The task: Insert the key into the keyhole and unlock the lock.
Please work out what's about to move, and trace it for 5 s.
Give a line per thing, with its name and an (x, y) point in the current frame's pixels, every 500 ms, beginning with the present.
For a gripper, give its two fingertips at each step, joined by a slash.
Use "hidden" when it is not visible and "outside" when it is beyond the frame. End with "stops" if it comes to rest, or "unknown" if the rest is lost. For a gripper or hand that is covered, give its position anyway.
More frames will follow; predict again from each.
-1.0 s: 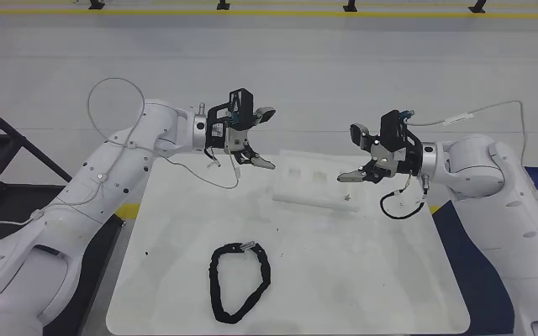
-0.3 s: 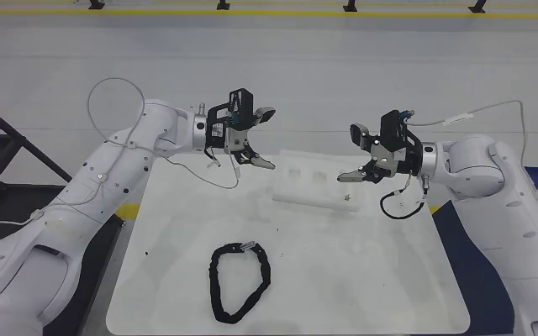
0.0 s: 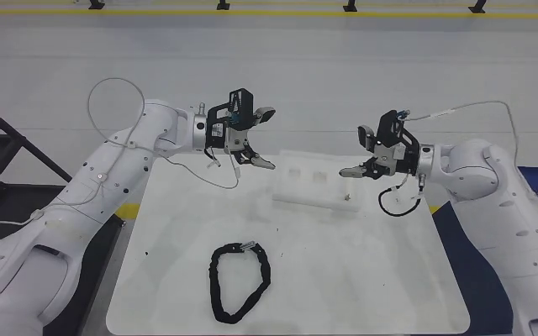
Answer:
small metal key: (347, 197) (347, 197) (347, 197) (347, 197) (347, 197) (347, 197) (347, 197) (345, 193) (344, 185) (342, 182) (340, 182)
robot's right gripper: (340, 176)/(354, 134) (332, 183)/(355, 160) (327, 185)/(361, 184) (325, 186)/(358, 189) (326, 187)/(365, 188) (323, 198)/(361, 199) (336, 196)/(352, 198) (342, 198)/(346, 199) (346, 192)/(346, 193) (339, 187)/(339, 187) (335, 189)/(335, 189)

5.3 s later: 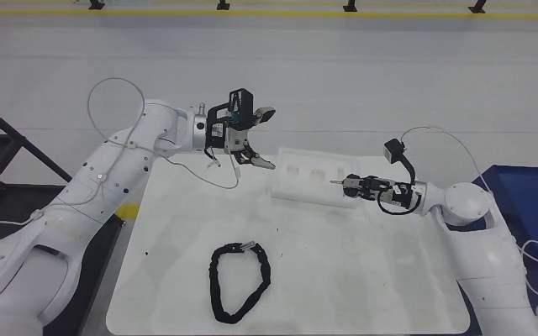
small metal key: (339, 182) (339, 182) (339, 182) (339, 182) (339, 182) (339, 182) (339, 182) (339, 182) (339, 182) (336, 185) (332, 197)
black chain lock: (240, 281) (240, 281) (240, 281) (240, 281) (240, 281) (240, 281) (240, 281) (240, 279) (240, 277) (244, 259) (264, 225)
robot's left gripper: (273, 111)/(273, 170) (271, 115)/(272, 174) (252, 169)/(253, 217) (247, 204)/(243, 248) (248, 211)/(243, 255) (244, 212)/(242, 256) (242, 221)/(244, 268) (245, 229)/(247, 263) (251, 242)/(251, 246) (257, 221)/(257, 225) (271, 207)/(271, 212)
robot's right gripper: (341, 182)/(341, 183) (341, 182)/(341, 183) (341, 182)/(341, 183) (341, 182)/(341, 183) (341, 182)/(341, 183) (341, 182)/(341, 183) (341, 182)/(341, 183) (341, 182)/(341, 183) (341, 182)/(341, 183) (341, 183)/(341, 183) (334, 195)/(334, 195)

